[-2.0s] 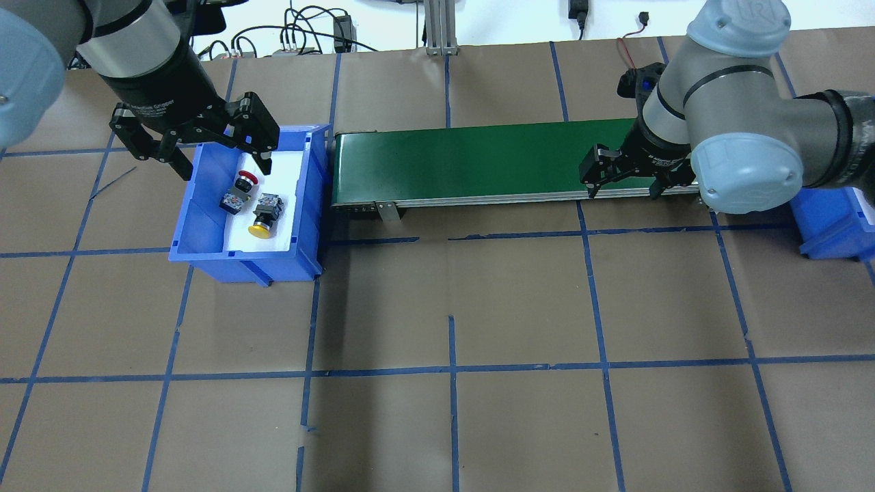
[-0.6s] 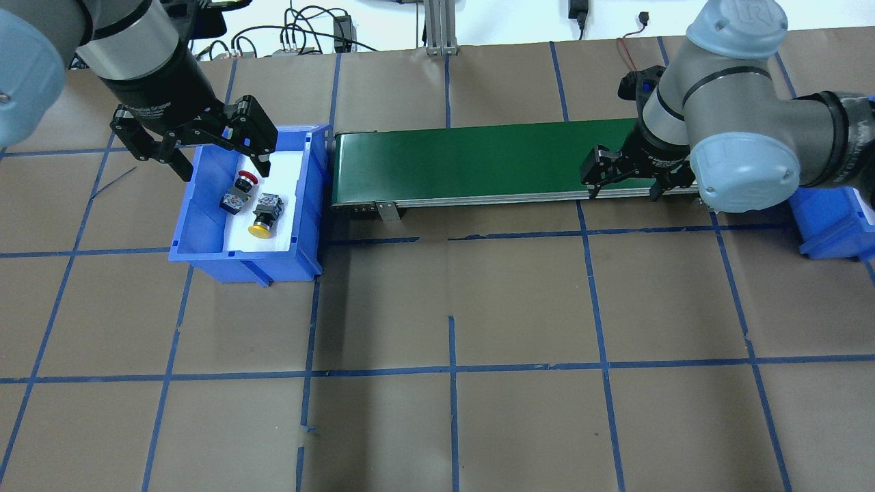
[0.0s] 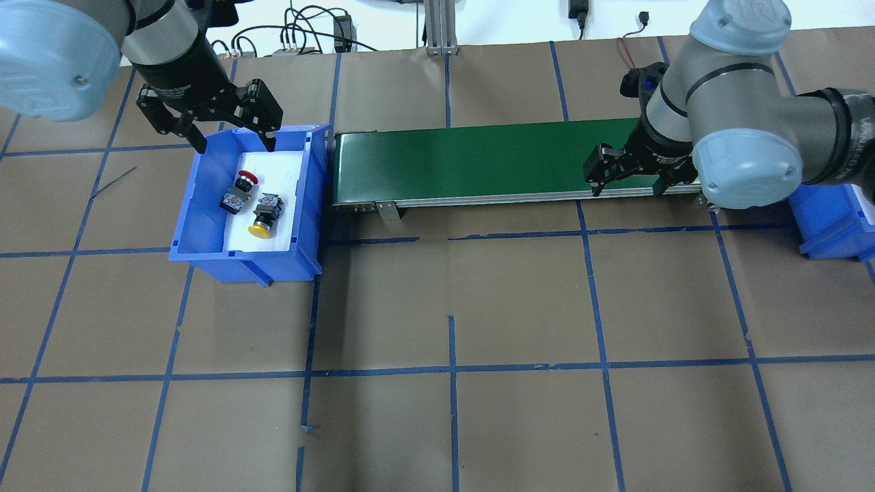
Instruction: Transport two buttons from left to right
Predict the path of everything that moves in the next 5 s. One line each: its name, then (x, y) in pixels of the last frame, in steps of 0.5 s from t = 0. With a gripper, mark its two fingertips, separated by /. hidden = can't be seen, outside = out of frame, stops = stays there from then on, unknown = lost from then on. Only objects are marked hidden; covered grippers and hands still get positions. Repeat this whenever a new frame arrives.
yellow-capped push button: (265, 215) (265, 215) (265, 215) (265, 215) (265, 215) (265, 215) (265, 214) (265, 213) (260, 203) (242, 169) (267, 153)
robot's left gripper: (207, 150)/(271, 148) (238, 152)/(291, 154) (242, 161)/(290, 164) (230, 184)/(276, 187) (234, 206)/(280, 208) (242, 222)/(283, 224) (252, 228)/(278, 230) (255, 225)/(273, 225) (249, 211)/(266, 212) (234, 178)/(252, 179) (271, 160)/(290, 160)

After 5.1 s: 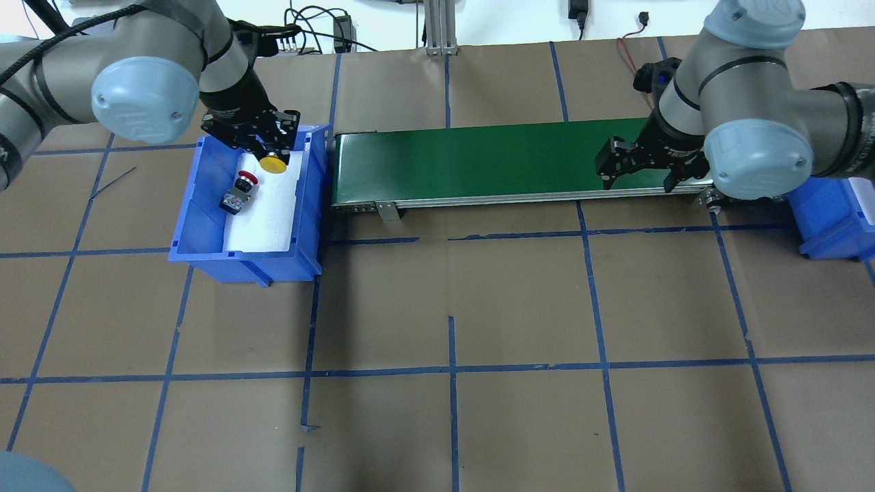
yellow-capped push button: (273, 150) (353, 153) (376, 149) (379, 155) (383, 159) (394, 158) (401, 157) (409, 157) (415, 157) (423, 156) (432, 156)
robot's left gripper: (283, 161)/(302, 160) (346, 162)/(365, 162) (367, 159)/(384, 158) (370, 164)/(388, 163) (356, 158)/(401, 154) (315, 152)/(370, 152) (245, 140)/(301, 145) (235, 136)/(282, 150) (247, 137)/(289, 155) (248, 144)/(288, 163) (242, 150)/(282, 168)
robot's right gripper: (617, 181)/(673, 185) (628, 180)/(685, 184) (643, 169)/(705, 176) (617, 159)/(682, 168) (612, 149)/(679, 155) (611, 142)/(679, 148) (597, 158)/(662, 164) (595, 168)/(659, 174) (596, 160)/(660, 165) stops

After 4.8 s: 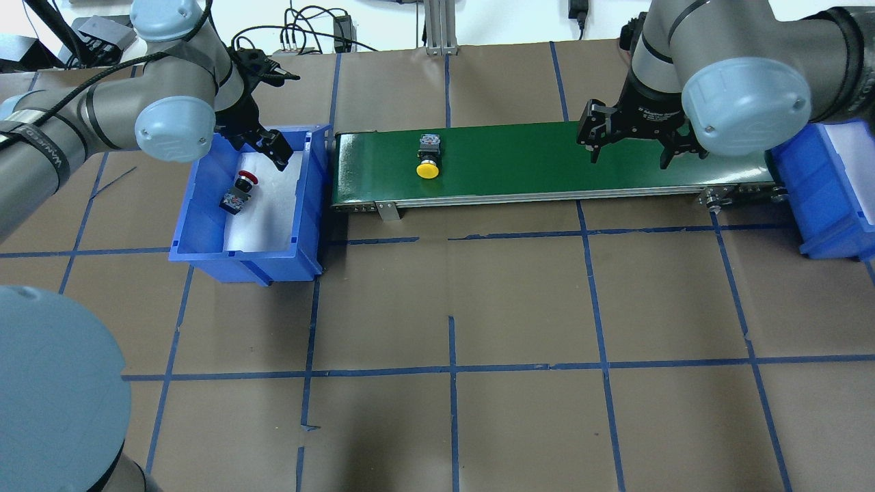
yellow-capped push button: (429, 156) (437, 156) (444, 155) (454, 154) (462, 154) (470, 153) (477, 153) (484, 153) (492, 153) (500, 152) (508, 152)
red-capped push button: (239, 193) (239, 193) (239, 193) (239, 193) (239, 193) (239, 193) (239, 193) (240, 192) (250, 189) (264, 184) (280, 180)
robot's left gripper: (242, 147)/(282, 166) (244, 157)/(283, 175) (245, 165)/(283, 182) (237, 166)/(275, 185) (238, 170)/(275, 188) (244, 180)/(273, 194) (244, 183)/(263, 192) (243, 182)/(261, 189) (244, 181)/(263, 186) (252, 179)/(273, 182) (276, 168)/(299, 169)
robot's right gripper: (596, 159)/(660, 165) (595, 161)/(659, 166) (597, 165)/(660, 171) (594, 164)/(656, 170) (570, 130)/(628, 135) (558, 110)/(615, 114) (537, 96)/(591, 99) (517, 111)/(568, 115) (512, 130)/(561, 134) stops

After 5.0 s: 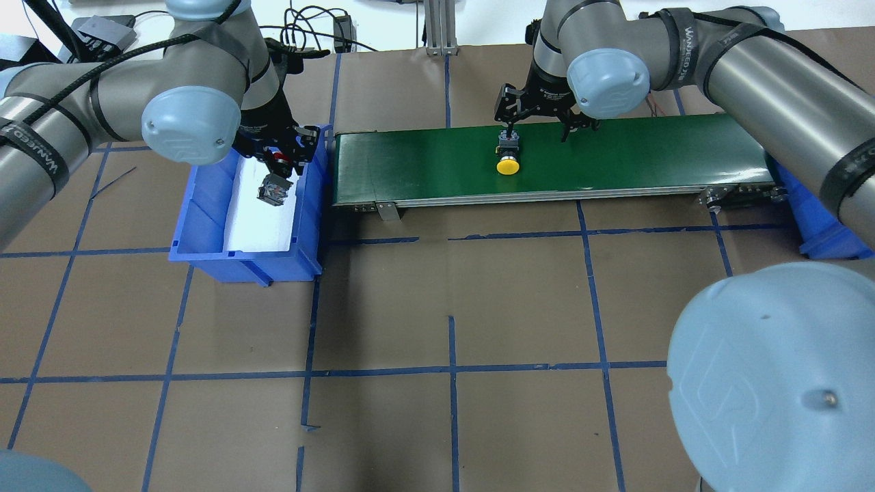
yellow-capped push button: (507, 152) (515, 152) (522, 152) (532, 152) (542, 150) (592, 127) (710, 113) (831, 135) (869, 154) (864, 162) (859, 166)
red-capped push button: (278, 180) (313, 173) (341, 168) (355, 152) (360, 149) (363, 159) (366, 163) (372, 162) (380, 161) (388, 161) (395, 160)
robot's left gripper: (275, 169)/(298, 171) (304, 158)/(328, 157) (337, 159)/(360, 156) (350, 142)/(372, 139) (356, 140)/(376, 138) (357, 149)/(378, 147) (349, 151)/(384, 145) (319, 128)/(372, 124) (221, 156)/(285, 149) (190, 174)/(261, 168) (203, 171)/(274, 172)
robot's right gripper: (511, 135)/(561, 139) (510, 134)/(560, 139) (508, 136)/(557, 141) (507, 149)/(554, 153) (514, 151)/(551, 154) (554, 127)/(576, 128) (683, 106)/(709, 107) (835, 123)/(861, 122) (861, 151)/outside (846, 162)/(868, 160) (844, 169)/outside

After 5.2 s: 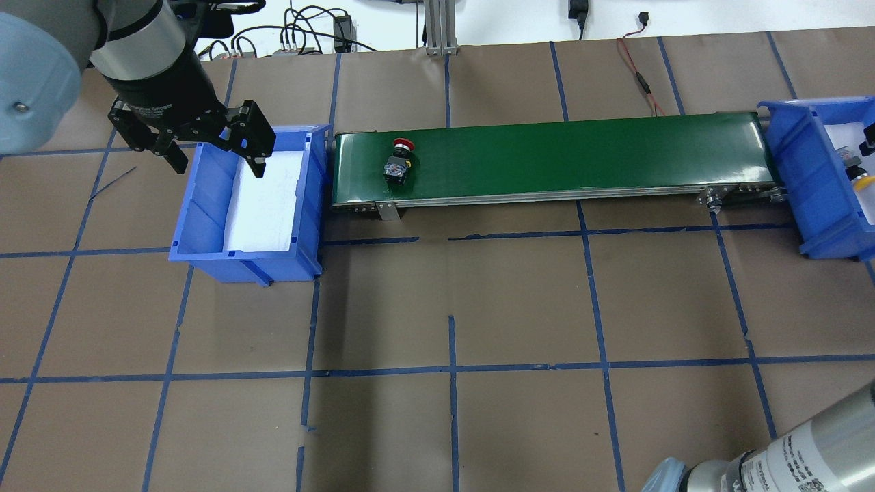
red-capped push button: (399, 160) (408, 160) (414, 160) (422, 159) (428, 159) (439, 159) (445, 158) (453, 157) (460, 157) (467, 157) (475, 156)
robot's right gripper: (865, 150)/outside (828, 122)/outside (668, 99)/(723, 91) (635, 104)/(694, 93) (624, 122)/(685, 115) (620, 124)/(681, 118) stops

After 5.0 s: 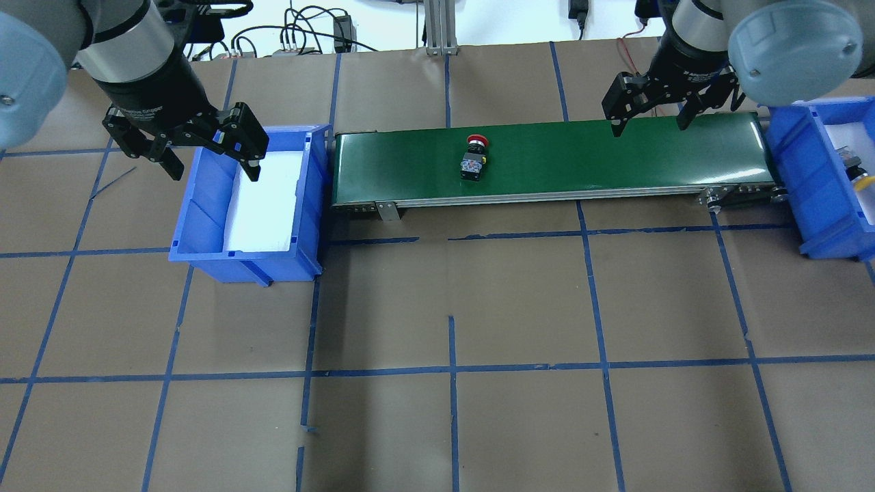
red-capped push button: (474, 156) (481, 156) (490, 156) (496, 156) (504, 155) (512, 155) (532, 145) (577, 118) (631, 93) (820, 87) (865, 112)
robot's right gripper: (617, 131)/(677, 125) (562, 103)/(620, 95) (515, 114)/(569, 112) (500, 125)/(551, 132) (494, 138)/(542, 150) (496, 152)/(542, 163) (501, 163)/(537, 174) (516, 144)/(537, 151) (611, 107)/(637, 110) (796, 101)/(826, 98) (869, 134)/outside

